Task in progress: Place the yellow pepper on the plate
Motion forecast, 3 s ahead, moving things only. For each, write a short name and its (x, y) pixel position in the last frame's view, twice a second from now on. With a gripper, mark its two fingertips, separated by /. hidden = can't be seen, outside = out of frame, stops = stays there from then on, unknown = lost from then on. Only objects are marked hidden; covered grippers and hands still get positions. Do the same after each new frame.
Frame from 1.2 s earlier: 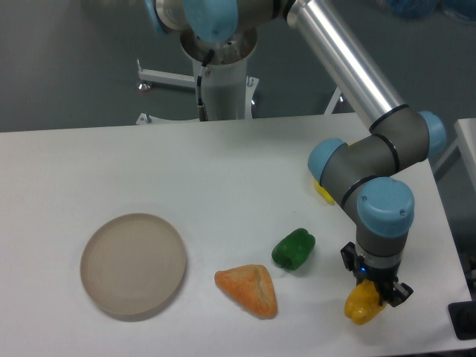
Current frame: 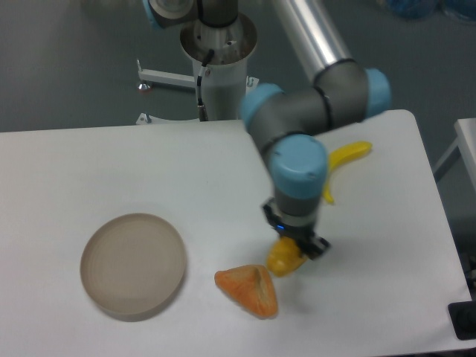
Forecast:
yellow pepper: (287, 256) (200, 242) (147, 249) (138, 251) stops
gripper: (300, 249)/(286, 237) (214, 233)/(200, 223) (160, 238)/(145, 230) (145, 242)/(131, 234) (144, 244)/(128, 234) (154, 246)/(122, 225) (223, 253)/(189, 229)

